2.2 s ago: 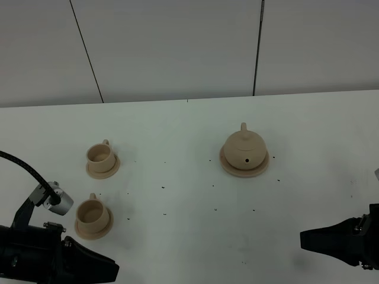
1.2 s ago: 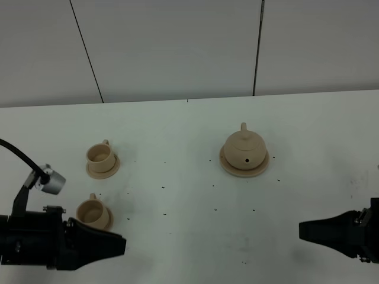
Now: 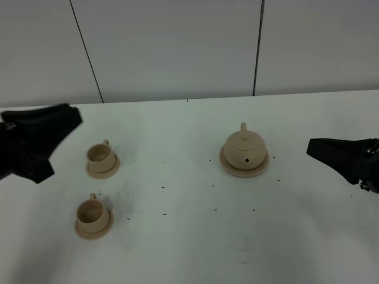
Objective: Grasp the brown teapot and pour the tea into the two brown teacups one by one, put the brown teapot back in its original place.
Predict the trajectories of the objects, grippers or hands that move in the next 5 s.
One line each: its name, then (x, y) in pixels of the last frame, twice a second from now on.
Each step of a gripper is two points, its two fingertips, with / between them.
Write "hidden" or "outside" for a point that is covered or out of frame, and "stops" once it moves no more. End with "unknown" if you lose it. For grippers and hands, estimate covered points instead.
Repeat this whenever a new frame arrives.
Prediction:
left gripper: (80, 115)/(70, 111) (32, 164)/(19, 159) outside outside outside outside outside outside outside outside outside
right gripper: (308, 148)/(310, 144) (314, 159)/(316, 155) (317, 163)/(319, 159) (318, 163)/(320, 159) (318, 165)/(319, 161) (316, 167)/(318, 163) (316, 167)/(318, 163) (313, 168)/(315, 164) (313, 150)/(315, 145) (302, 106)/(304, 103) (280, 78)/(282, 75)

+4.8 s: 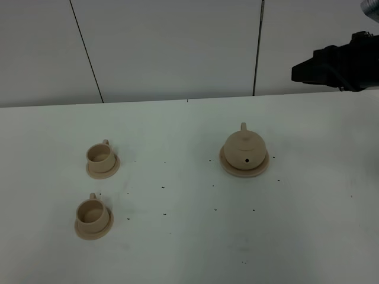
right gripper: (292, 75)/(294, 72) (262, 83)/(265, 79) (249, 93)/(266, 92) (252, 90)/(276, 85) (238, 94)/(264, 93) (224, 99)/(252, 101) (225, 111)/(254, 113) (231, 123)/(259, 123) (236, 127)/(264, 125) (239, 126)/(267, 124) (242, 126)/(270, 123)

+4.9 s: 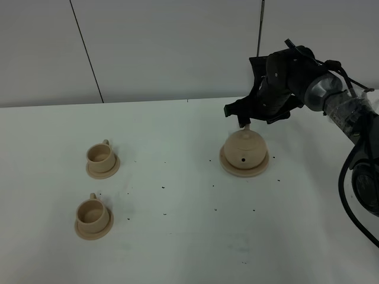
right gripper: (242, 125)/(269, 122) (244, 127)/(272, 124) (249, 127)/(276, 124) (252, 125)/(280, 121) (255, 123)/(283, 117) (258, 122)/(286, 115) (259, 129)/(287, 123) (264, 130)/(293, 123) (266, 130)/(293, 123) (266, 129)/(292, 122) (267, 127)/(293, 119)

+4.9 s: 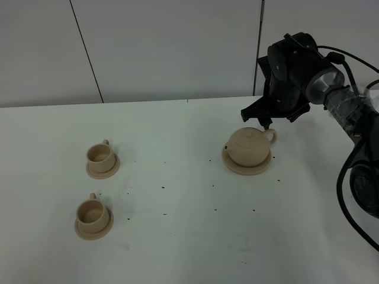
right gripper: (266, 129)/(292, 121) (268, 122)/(294, 114) (270, 117)/(296, 109) (272, 123)/(297, 114) (275, 129)/(299, 120) (281, 138)/(306, 128) (277, 134)/(303, 125) (279, 133)/(304, 124) (274, 135)/(299, 127) (271, 136)/(296, 129) (271, 139)/(297, 132)

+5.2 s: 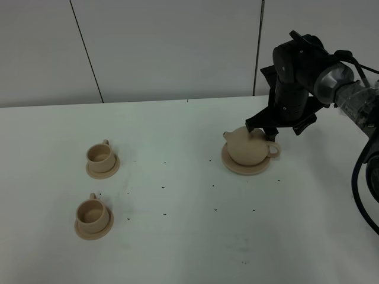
right gripper: (272, 141)/(297, 134) (273, 145)/(298, 137) (274, 155)/(299, 147) (275, 156)/(301, 148) (283, 136)/(309, 126) (266, 127)/(292, 118) (256, 136)/(279, 126) (263, 159)/(279, 149) (260, 157)/(275, 147) (261, 158)/(276, 148) (262, 160)/(275, 149)

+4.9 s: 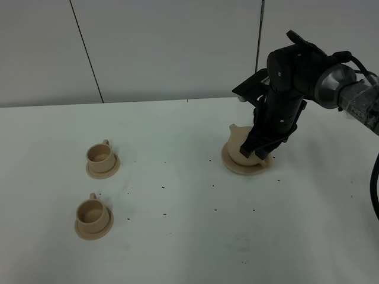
brown teapot: (249, 146) (249, 146) (249, 146) (248, 146) (248, 146) (248, 146) (248, 146) (245, 144) (234, 138) (222, 131) (193, 129)
right gripper: (262, 159)/(275, 149) (262, 161)/(274, 151) (264, 161)/(274, 151) (265, 161)/(273, 153) (266, 160)/(272, 155) (267, 160)/(272, 156) (267, 161)/(271, 156) (264, 160)/(269, 155) (253, 153)/(258, 149) (242, 146)/(246, 143) (215, 145)/(219, 141)

